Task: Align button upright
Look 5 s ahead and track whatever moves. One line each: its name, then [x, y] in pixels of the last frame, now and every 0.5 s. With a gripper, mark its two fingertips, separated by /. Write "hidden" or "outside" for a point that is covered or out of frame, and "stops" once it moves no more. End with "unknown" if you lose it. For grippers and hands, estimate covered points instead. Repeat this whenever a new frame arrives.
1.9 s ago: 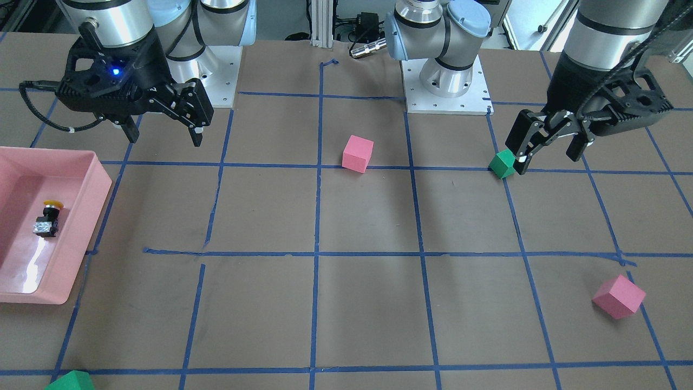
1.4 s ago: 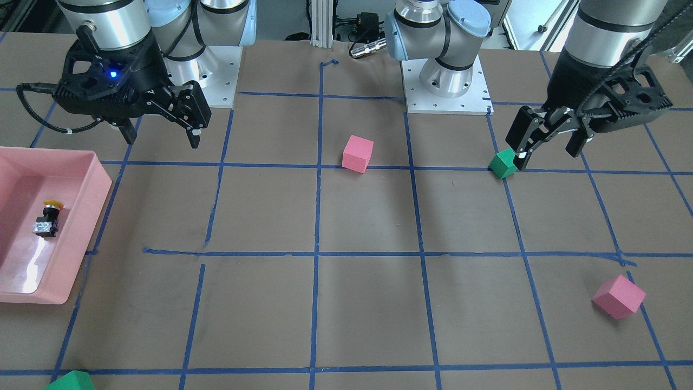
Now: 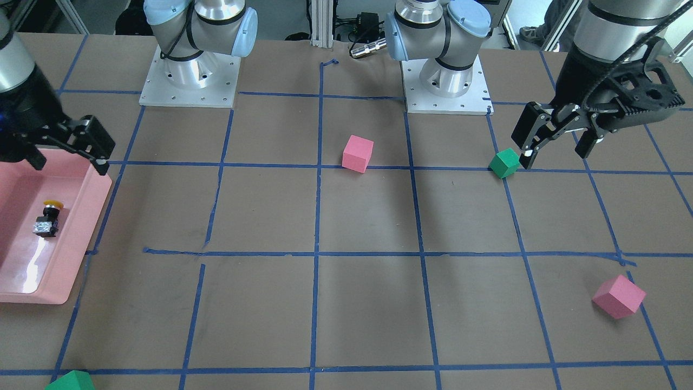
robot's left gripper: [583, 147]/[529, 162] [581, 144]/[527, 160] [575, 142]/[522, 157] [570, 148]/[518, 163] [539, 156]/[489, 166] [513, 155]/[459, 163] stops
robot's right gripper: [103, 170]/[45, 165] [21, 202]/outside [24, 217]/outside [19, 220]/outside [27, 221]/outside [26, 225]/outside [29, 222]/outside [28, 223]/outside [30, 223]/outside [33, 227]/outside [48, 219]/[7, 218]

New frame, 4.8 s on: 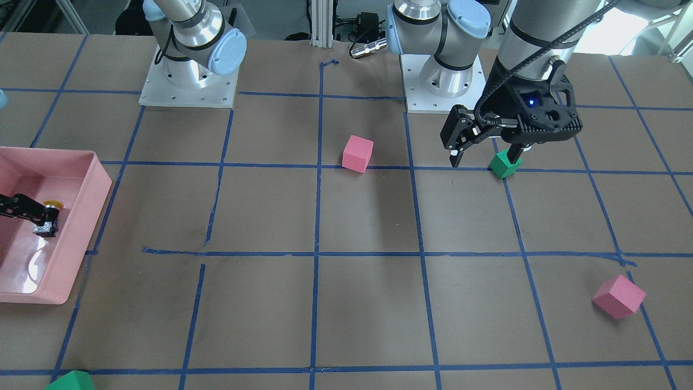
robot's right gripper: [42, 223]/outside [53, 217]/[12, 216] [51, 219]/[10, 217] [52, 220]/[12, 219] [61, 225]/[23, 224] [63, 230]/[24, 229] [64, 229]/[26, 229] [62, 228]/[26, 227] [63, 227]/[27, 227] [59, 225]/[32, 224] [50, 223]/[32, 222]

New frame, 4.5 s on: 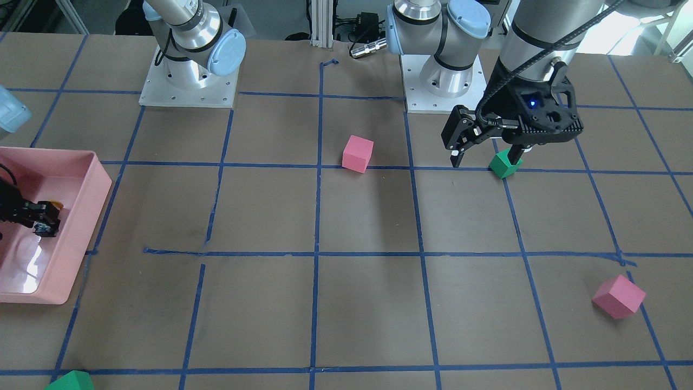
yellow-capped black push button: [48, 219] [44, 217] [33, 215] [27, 215] [22, 217] hidden hidden hidden hidden hidden hidden
robot's right gripper: [58, 225]/[32, 224] [50, 223]/[32, 222] [41, 222]/[23, 222] [10, 225]/outside [23, 225]/outside [142, 232]/[119, 230] [262, 235]/[242, 233] [325, 246]/[307, 244] [345, 248]/[327, 249] [337, 248]/[320, 250] [335, 246]/[318, 249]

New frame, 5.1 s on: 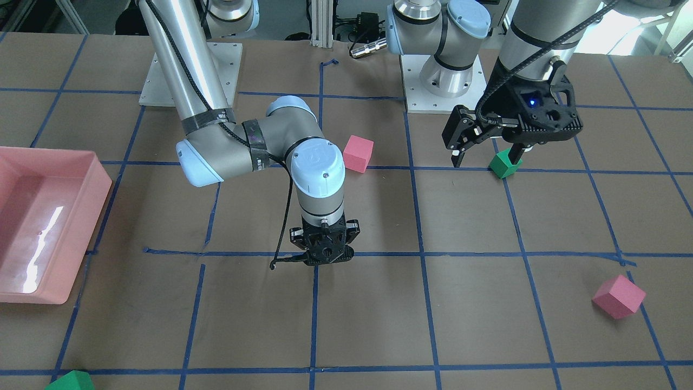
robot's left gripper: [512, 154]/[458, 162] [516, 152]/[460, 159] [516, 152]/[460, 159] [516, 157]/[460, 161] [514, 157]/[458, 161] [510, 156]/[455, 162] [481, 169]/[426, 174] [422, 199]/[372, 202] [385, 216]/[342, 221] [362, 228]/[323, 234] [354, 233]/[317, 239]
robot's right gripper: [335, 246]/[318, 249] [335, 246]/[318, 248] [334, 244]/[317, 247] [334, 243]/[318, 246] [336, 243]/[317, 246] [342, 237]/[305, 245] [295, 207]/[249, 214] [246, 156]/[194, 162] [202, 141]/[143, 144] [178, 129]/[113, 131] [180, 129]/[115, 131]

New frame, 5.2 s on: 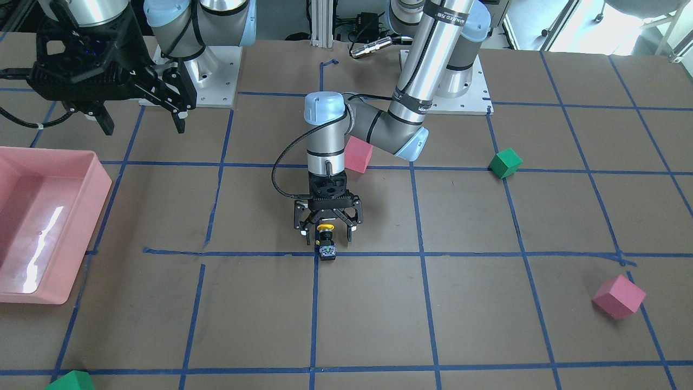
yellow-capped black push button: [326, 243] [328, 246] [331, 250] [355, 261] [344, 257] [332, 253] [324, 250] [325, 249] [325, 251] stops
robot's left gripper: [353, 234]/[317, 240] [344, 239]/[326, 241] [346, 247]/[328, 249] [368, 257]/[350, 262] [353, 253]/[338, 263] [332, 242]/[325, 258] [335, 246]/[331, 263] [333, 240]/[329, 256] [334, 242]/[329, 258] [341, 239]/[330, 276] [367, 234]/[352, 273]

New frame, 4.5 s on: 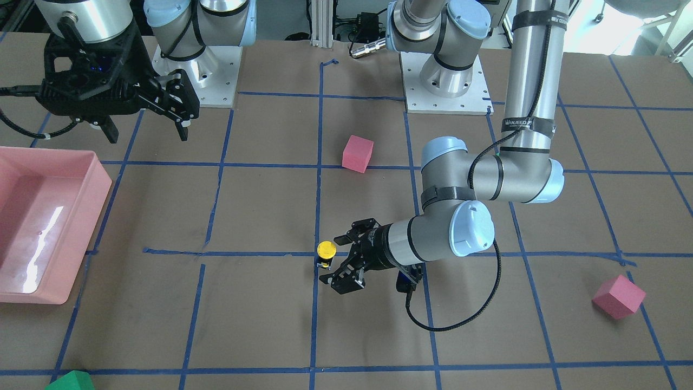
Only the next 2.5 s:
robot's left gripper: [341, 239]/[331, 277] [368, 234]/[352, 273] [407, 204]/[379, 234] [446, 166]/[402, 181] [487, 163]/[435, 168] [490, 162]/[435, 166]

